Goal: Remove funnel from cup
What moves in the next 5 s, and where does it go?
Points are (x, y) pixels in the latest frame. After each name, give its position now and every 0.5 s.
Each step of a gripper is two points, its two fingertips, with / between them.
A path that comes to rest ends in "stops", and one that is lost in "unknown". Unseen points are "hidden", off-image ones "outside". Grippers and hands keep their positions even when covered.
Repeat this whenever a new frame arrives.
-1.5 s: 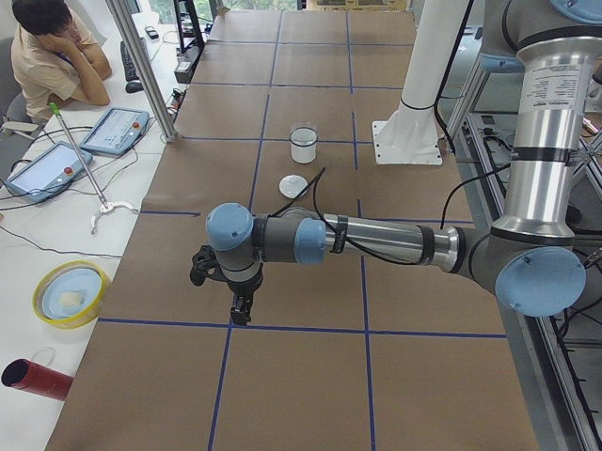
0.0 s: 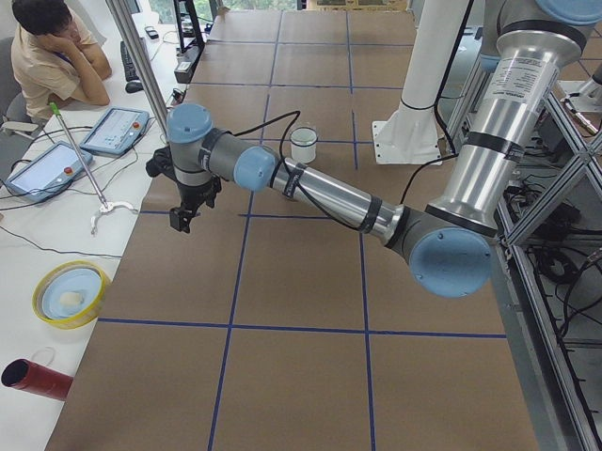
clear glass funnel: (304, 133) (304, 133) (304, 133) (304, 133) (304, 133) (304, 133) (304, 133) (304, 133) (300, 122) (294, 107) (277, 106)
robot's left gripper: (188, 231)/(210, 209) (193, 187)/(208, 164) (239, 152)/(243, 130) (276, 129)/(275, 111) (292, 125)/(289, 110) (298, 129)/(295, 116) (301, 131)/(298, 118) (301, 129)/(300, 124) (303, 120)/(303, 119) (299, 95)/(299, 94) (267, 87)/(267, 86)

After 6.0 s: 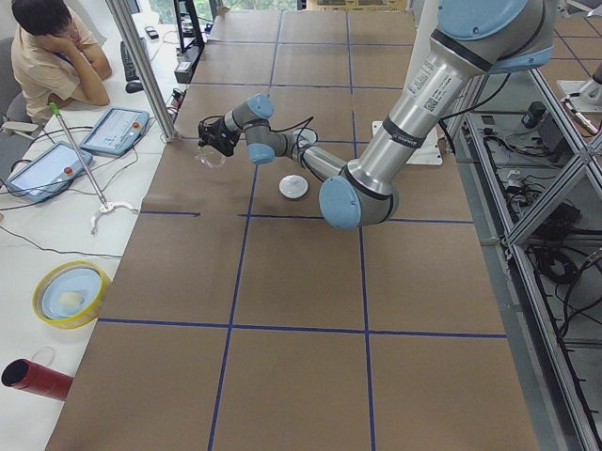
clear glass funnel: (211, 156) (212, 173) stops
robot's left gripper: (201, 146)/(201, 145) (201, 166)/(201, 166) (204, 170)/(203, 170) (210, 159)/(196, 147) (229, 136)/(213, 116) (250, 136)/(244, 116) (265, 137)/(264, 117) (283, 164)/(281, 147) (288, 182)/(288, 165) (292, 188)/(291, 171) (292, 186)/(292, 176)

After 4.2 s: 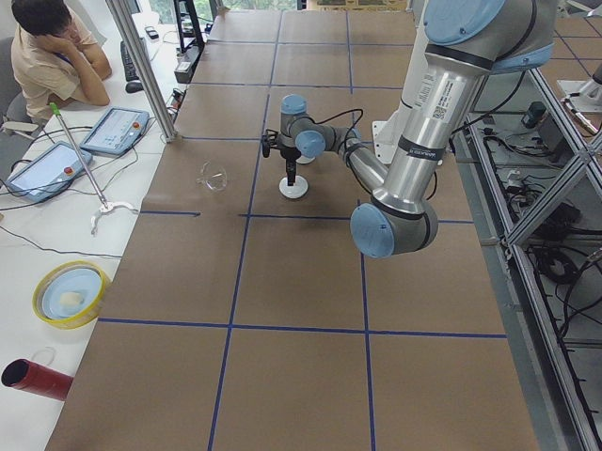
round white lid: (293, 186) (293, 186) (295, 176) (297, 158) (299, 140) (300, 136) stops
robot's left gripper: (291, 186)/(290, 169) (292, 188)/(292, 172) (292, 184)/(292, 177) (294, 172)/(294, 166) (298, 139)/(297, 133) (297, 126)/(296, 121) (300, 129)/(298, 124) (301, 131)/(300, 126) stops

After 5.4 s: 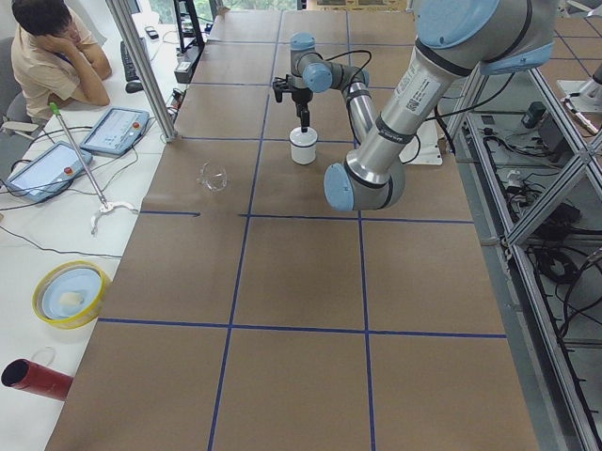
robot's left gripper: (304, 133)/(301, 120) (287, 137)/(289, 121) (251, 186)/(260, 165) (250, 296)/(261, 266) (268, 337)/(274, 302) stops

